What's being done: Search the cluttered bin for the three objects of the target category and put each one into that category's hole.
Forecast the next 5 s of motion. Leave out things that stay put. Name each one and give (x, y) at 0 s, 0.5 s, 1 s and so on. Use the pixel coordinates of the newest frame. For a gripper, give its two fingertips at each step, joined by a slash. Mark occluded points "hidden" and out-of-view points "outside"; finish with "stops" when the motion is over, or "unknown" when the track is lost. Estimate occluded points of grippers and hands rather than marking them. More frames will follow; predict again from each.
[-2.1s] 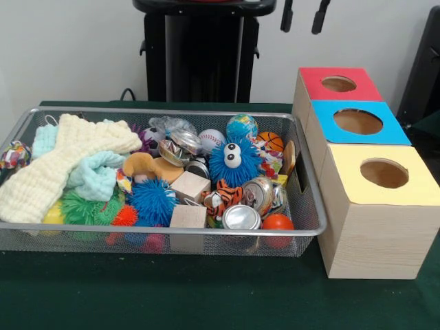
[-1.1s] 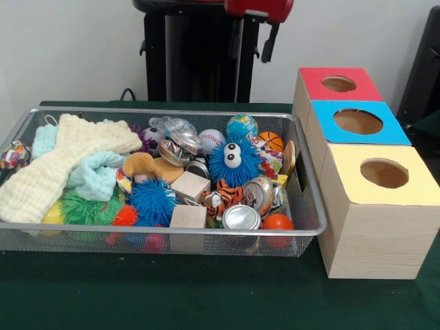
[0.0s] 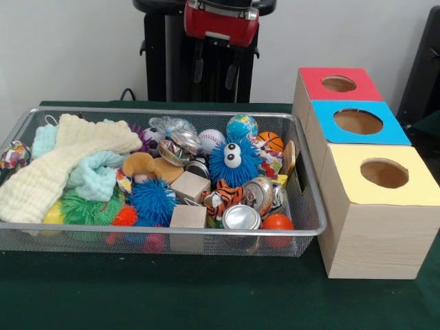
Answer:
tan plush lion toy: (140, 167) (140, 167) (140, 167) (140, 167) (140, 167) (143, 171) (149, 175) (147, 174) stops
gripper: (223, 85)/(198, 80) (217, 91)/(190, 86) (208, 109)/(182, 103) (166, 122)/(140, 116) (133, 138)/(109, 132) (141, 159)/(116, 153) (153, 170)/(128, 164) (160, 171)/(134, 166) (167, 170)/(141, 166) (175, 177)/(149, 173) (175, 179)/(150, 175)

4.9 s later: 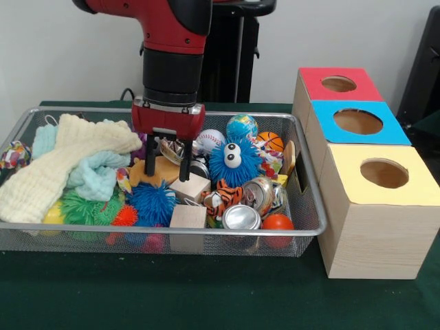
tan plush lion toy: (146, 173) (144, 171) (139, 168) (136, 166) (137, 165) (138, 166) (143, 169) (135, 167) (129, 166) (134, 166) (136, 166)
gripper: (175, 179)/(150, 175) (172, 176)/(147, 172) (165, 168)/(140, 164) (158, 165)/(134, 160) (156, 163)/(131, 158) (156, 168)/(132, 164) (158, 179)/(135, 175) (136, 185)/(112, 180) (133, 185)/(109, 181) (139, 186)/(116, 183) (127, 184)/(127, 184)

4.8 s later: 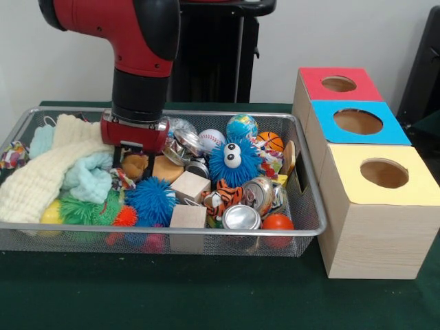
tan plush lion toy: (135, 166) (137, 166) (138, 166) (137, 158) (136, 133) (154, 100) (162, 89) (190, 85) (226, 76) (249, 57) (266, 44)
gripper: (139, 186)/(117, 183) (128, 184)/(128, 184) (131, 183)/(131, 183) (129, 180)/(129, 180) (124, 150)/(124, 150) (138, 115)/(138, 115) (145, 99)/(145, 99) (175, 95)/(175, 95) (213, 87)/(213, 87) (238, 70)/(238, 70) (254, 53)/(254, 53)

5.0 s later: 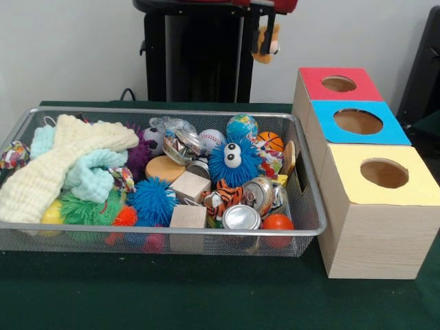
tan plush lion toy: (266, 44) (284, 36) (302, 32) (311, 33) (320, 35) (330, 40) (334, 45) (341, 50) (345, 56) (338, 65) (328, 78)
gripper: (259, 49)/(259, 49) (277, 42)/(277, 42) (295, 39)/(295, 39) (302, 39)/(302, 39) (312, 43)/(312, 43) (321, 47)/(321, 47) (324, 53)/(324, 53) (331, 59)/(331, 59) (337, 62)/(337, 62) (323, 74)/(323, 74) (312, 89)/(312, 89)

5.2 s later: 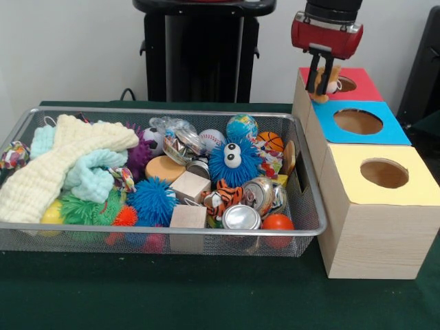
tan plush lion toy: (325, 84) (331, 85) (332, 85) (333, 85) (336, 84) (347, 78) (346, 76) (338, 75) stops
gripper: (312, 90)/(312, 90) (320, 94)/(320, 94) (321, 93)/(321, 93) (321, 94)/(321, 94) (322, 92)/(322, 92) (338, 87)/(338, 87) (339, 82)/(339, 82) (326, 80)/(326, 80) (318, 83)/(318, 83) (319, 83)/(319, 83) (340, 87)/(318, 83)

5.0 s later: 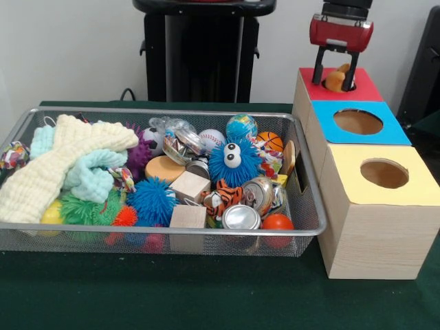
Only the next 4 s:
tan plush lion toy: (338, 78) (336, 80) (336, 80) (338, 78) (342, 74) (345, 71) (341, 74) stops
gripper: (340, 87)/(319, 83) (339, 87)/(317, 83) (339, 87)/(317, 83) (338, 81)/(317, 77) (347, 72)/(325, 68) (351, 69)/(329, 66) (345, 72)/(323, 69) (340, 74)/(319, 71) (344, 73)/(322, 69)

